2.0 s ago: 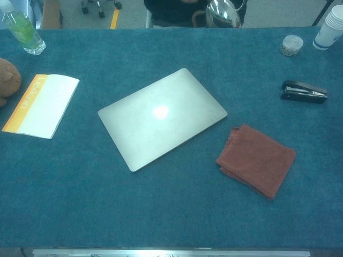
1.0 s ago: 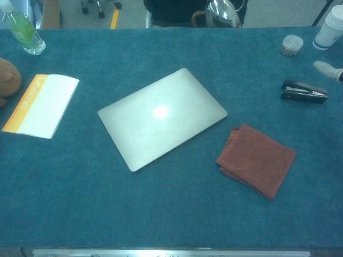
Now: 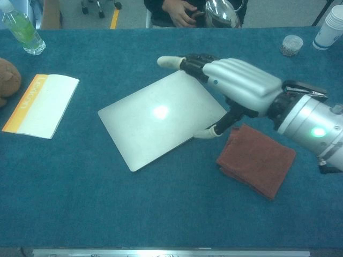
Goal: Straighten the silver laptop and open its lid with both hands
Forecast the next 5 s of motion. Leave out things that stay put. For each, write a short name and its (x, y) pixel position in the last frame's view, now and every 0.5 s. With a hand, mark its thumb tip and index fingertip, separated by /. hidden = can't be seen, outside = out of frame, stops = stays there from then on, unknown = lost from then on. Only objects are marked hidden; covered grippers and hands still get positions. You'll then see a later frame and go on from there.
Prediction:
silver laptop: (161, 117) (161, 117) (161, 117) (161, 117) (161, 117) (160, 115) (159, 108) (159, 102) stops
right robot hand: (196, 135)/(159, 62) (161, 158)/(119, 99) (159, 169)/(117, 123) (152, 169)/(114, 125) (148, 168)/(110, 125) (143, 165)/(107, 120) (138, 155)/(105, 108) (132, 143)/(102, 95) (133, 135)/(104, 85) (158, 132)/(130, 85) (169, 129)/(143, 84)

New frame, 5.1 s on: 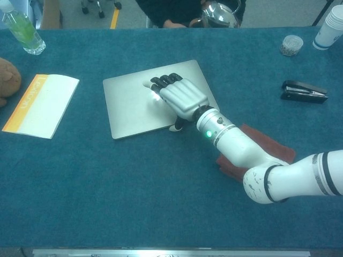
silver laptop: (158, 99) (157, 96) (154, 92) (151, 87) (149, 87) (147, 86) (146, 87) (145, 87) (145, 88) (144, 88) (143, 79)
left robot hand: outside outside outside outside outside (13, 133)/(43, 102) (47, 136)/(79, 110) (72, 138)/(103, 116) (86, 132)/(114, 112) (90, 128)/(116, 110) (89, 129)/(114, 112)
right robot hand: (170, 129)/(144, 84) (164, 124)/(138, 82) (159, 110)/(134, 79) (151, 94)/(125, 64) (145, 81)/(118, 50) (140, 73)/(113, 41) (138, 69)/(110, 37) (138, 65)/(109, 35) (135, 65)/(106, 35) (132, 65)/(102, 33) (140, 47)/(113, 18)

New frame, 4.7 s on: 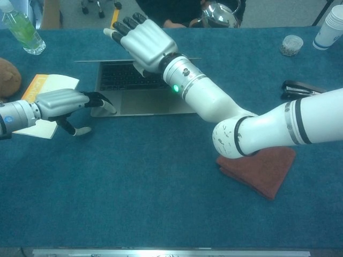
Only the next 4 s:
silver laptop: (144, 88) (143, 73) (142, 61) (142, 56) stops
left robot hand: (89, 129)/(115, 112) (88, 129)/(114, 112) (88, 130)/(113, 113) (88, 130)/(114, 113) (88, 129)/(114, 113) (79, 119)/(103, 100) (51, 93)/(72, 67) outside outside
right robot hand: (134, 62)/(105, 31) (145, 37)/(118, 9) (152, 18)/(130, 0) (162, 8)/(142, 0) (171, 5)/(150, 0) (176, 6)/(158, 0) (184, 10)/(177, 0) (290, 29)/(289, 0) outside

